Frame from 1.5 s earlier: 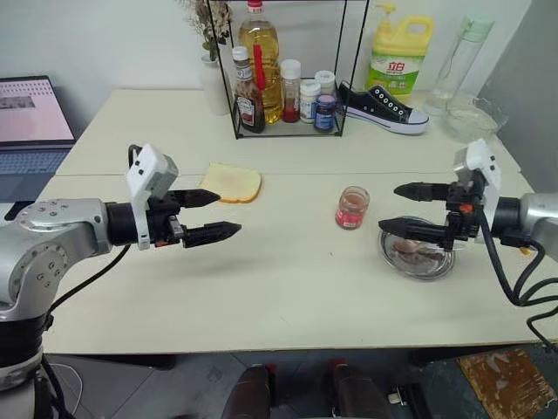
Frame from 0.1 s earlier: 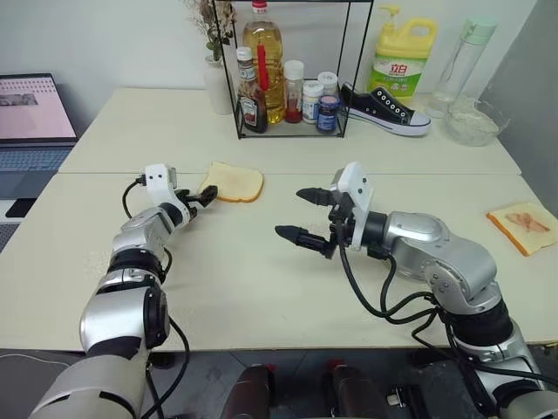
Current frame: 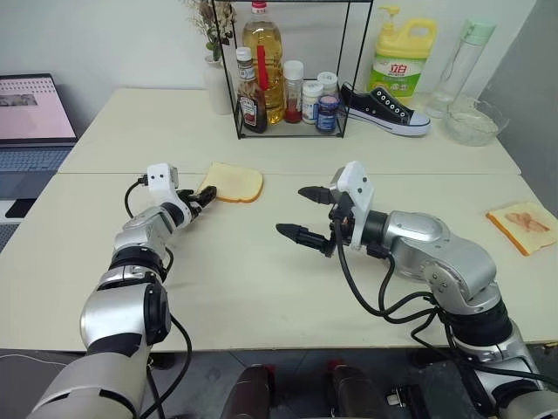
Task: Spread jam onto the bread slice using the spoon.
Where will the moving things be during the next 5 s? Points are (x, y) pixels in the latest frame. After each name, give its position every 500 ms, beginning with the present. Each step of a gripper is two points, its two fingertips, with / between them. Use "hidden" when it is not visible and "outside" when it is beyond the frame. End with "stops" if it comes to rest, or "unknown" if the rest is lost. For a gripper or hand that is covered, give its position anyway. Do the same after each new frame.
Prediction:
white bread slice: (231, 182) (244, 224) (257, 267) (267, 282) (284, 264) (277, 267) stops
left gripper: (214, 187)/(215, 193) (221, 227)/(221, 233) (228, 268)/(226, 272) (240, 267)/(238, 272) (255, 260)/(254, 264) (242, 266)/(244, 273) (233, 249)/(249, 275) (307, 214)/(320, 257) (342, 216)/(353, 264) stops
right gripper: (297, 191)/(276, 226) (300, 194)/(280, 229) (304, 198)/(285, 232) (306, 214)/(292, 253) (314, 210)/(298, 248) (318, 215)/(303, 251) (346, 223)/(328, 255) (435, 241)/(415, 257) (472, 240)/(474, 255) (460, 231)/(465, 253) (451, 226)/(456, 250)

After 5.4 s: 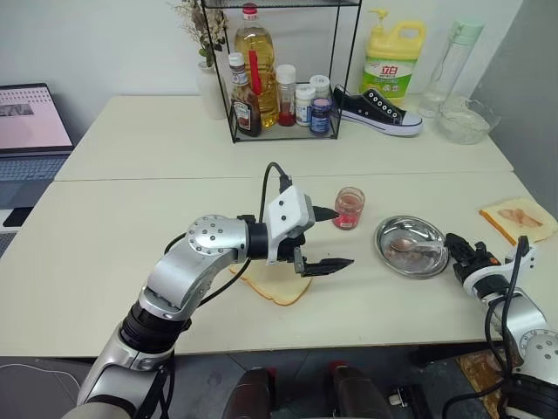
metal spoon: (420, 244) (419, 243) (399, 211) (378, 180) (363, 181) (355, 194) (358, 192) (364, 185) (369, 180) (364, 181) (328, 205)
left gripper: (339, 215)/(354, 261) (337, 215)/(351, 260) (318, 205)/(335, 247) (298, 196)/(319, 233) (295, 194)/(316, 230) (293, 192)/(314, 230) (292, 192)/(312, 229) (291, 191)/(311, 229) (290, 191)/(309, 229) (283, 197)/(302, 234) (254, 226)/(277, 261)
right gripper: (448, 235)/(446, 244) (447, 231)/(447, 239) (418, 192)/(419, 199) (389, 152)/(390, 160) (365, 155)/(366, 162) (352, 172)/(354, 179) (361, 169)/(363, 176) (379, 159)/(382, 166) (389, 151)/(392, 160) (385, 152)/(388, 160) (338, 176)/(341, 184)

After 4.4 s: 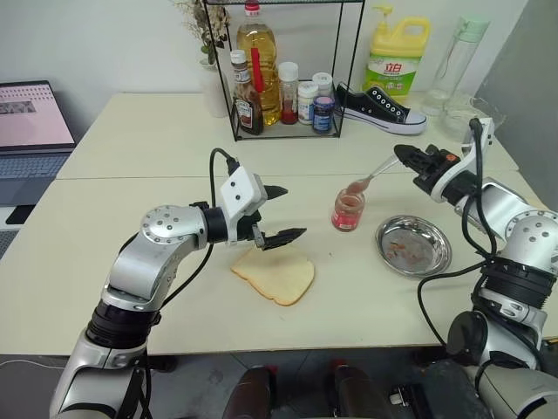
metal spoon: (371, 176) (336, 200) (300, 224) (269, 240) (267, 239) (272, 244) (282, 252) (293, 255) (297, 258) (282, 256) (282, 256)
left gripper: (289, 191)/(307, 229) (260, 220)/(282, 256) (231, 249)/(257, 283) (209, 268)/(238, 301) (210, 272)/(237, 303) (212, 270)/(240, 300) (216, 263)/(244, 292) (218, 262)/(245, 292) stops
right gripper: (394, 147)/(398, 155) (348, 171)/(351, 179) (301, 196)/(304, 203) (262, 213)/(264, 220) (270, 206)/(274, 213) (281, 210)/(284, 217) (292, 221)/(295, 227) (304, 223)/(308, 230) (307, 226)/(311, 233) (293, 223)/(297, 230) (294, 224)/(298, 231)

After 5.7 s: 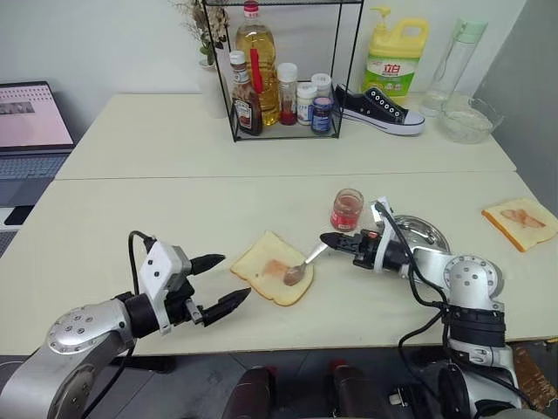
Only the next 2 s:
metal spoon: (304, 264) (322, 232) (404, 246) (418, 244) (427, 244)
left gripper: (226, 257)/(252, 288) (252, 237)/(272, 276) (338, 228)/(347, 278) (354, 223)/(362, 270) (363, 218)/(371, 264)
right gripper: (320, 236)/(323, 242) (344, 206)/(347, 213) (430, 225)/(432, 232) (447, 225)/(450, 233) (455, 223)/(461, 236)

